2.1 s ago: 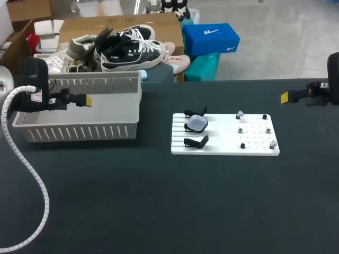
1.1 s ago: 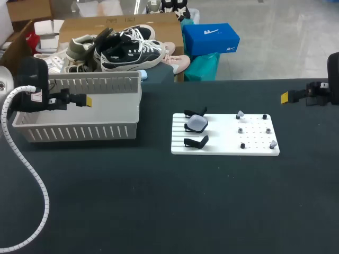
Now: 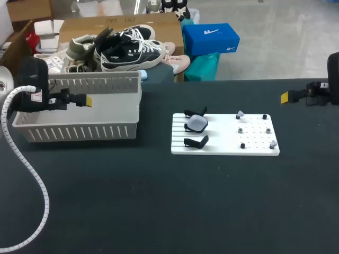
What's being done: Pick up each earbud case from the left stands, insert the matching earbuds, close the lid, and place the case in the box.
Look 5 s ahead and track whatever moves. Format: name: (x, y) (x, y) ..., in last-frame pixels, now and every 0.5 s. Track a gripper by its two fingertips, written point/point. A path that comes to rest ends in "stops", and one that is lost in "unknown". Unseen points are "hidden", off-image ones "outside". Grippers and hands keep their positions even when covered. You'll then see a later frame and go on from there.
robot's left gripper: (66, 107)/(91, 104) (66, 107)/(91, 104) (73, 103)/(96, 105) (108, 89)/(121, 102) (142, 92)/(144, 113) (164, 99)/(164, 117) (170, 105)/(171, 122) (176, 110)/(180, 128) (185, 112)/(188, 130) (190, 115)/(194, 133) (192, 115)/(195, 134)

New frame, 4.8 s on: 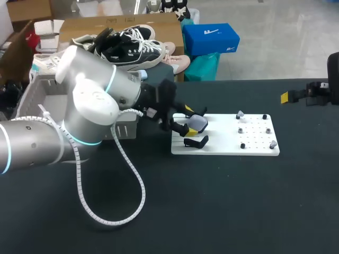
lavender earbud case: (197, 123) (197, 123) (197, 123) (197, 123) (197, 120) (198, 114) (199, 108) (204, 103) (209, 102) (212, 106) (212, 104)
robot's left gripper: (192, 115)/(195, 134) (191, 116)/(195, 135) (192, 119)/(194, 132) (193, 122)/(194, 129) (194, 123)/(194, 128) (192, 116)/(192, 121) (196, 107)/(196, 113) (200, 103)/(201, 108) (206, 103)/(206, 108) (211, 107)/(211, 113) (211, 111)/(210, 117)
robot's right gripper: (283, 100)/(306, 102) (283, 100)/(306, 102) (283, 100)/(306, 102) (283, 100)/(306, 102) (283, 100)/(306, 102) (283, 100)/(306, 102) (268, 105)/(291, 102) (240, 110)/(263, 104) (227, 114)/(249, 108) (222, 111)/(243, 105) (222, 103)/(242, 98)

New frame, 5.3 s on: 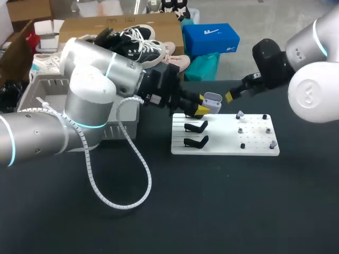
robot's left gripper: (209, 106)/(208, 112) (209, 105)/(209, 112) (215, 107)/(216, 113) stops
robot's right gripper: (229, 99)/(250, 93) (249, 110)/(270, 100) (264, 127)/(287, 116) (268, 134)/(291, 121) (266, 141)/(289, 129) (264, 150)/(287, 135) (265, 152)/(289, 135) (269, 152)/(288, 138) (267, 153)/(283, 142) (270, 151)/(281, 143) (271, 150)/(280, 143)

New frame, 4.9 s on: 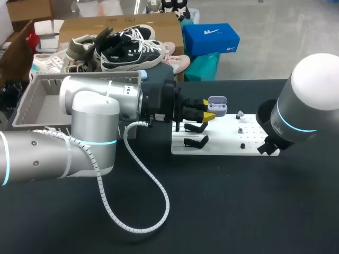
lavender earbud: hidden hidden (273, 144) (274, 140) (278, 138) (282, 137) (276, 126) (267, 116) (257, 107) hidden hidden
robot's right gripper: (271, 150)/(280, 144) (272, 149)/(279, 144) (273, 147)/(277, 145) (274, 143)/(278, 140) (276, 140)/(280, 138) (276, 140)/(280, 138) (276, 133)/(281, 132) (275, 120)/(280, 121) (255, 110)/(260, 113) (232, 103)/(237, 105) (222, 100)/(227, 102)

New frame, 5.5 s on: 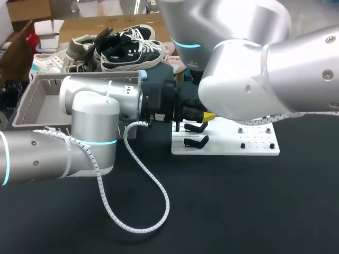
robot's right gripper: (220, 103)/(224, 104) (221, 104)/(226, 105) (219, 105)/(224, 106) (218, 106)/(224, 108) (214, 97)/(231, 101) (240, 99)/(258, 102) (249, 108)/(265, 113) (238, 115)/(252, 119) (236, 115)/(250, 119) (235, 115)/(249, 119) (235, 115)/(247, 119)

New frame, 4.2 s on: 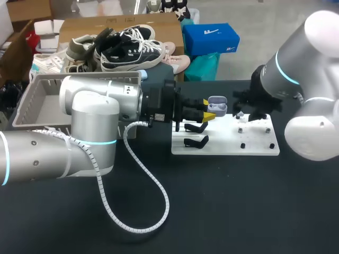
lavender earbud: (240, 114) (240, 114) (240, 114) (240, 114) (240, 114) (240, 114) (242, 109) (240, 108) (237, 107) (230, 107) (217, 106)
robot's right gripper: (236, 115)/(249, 119) (235, 115)/(248, 119) (235, 115)/(247, 118) (236, 115)/(245, 118) (237, 115)/(244, 118) (239, 116)/(243, 117) (240, 110)/(244, 111) (248, 104)/(253, 105) (251, 106)/(256, 105) (229, 108)/(234, 105) (212, 105)/(216, 103)

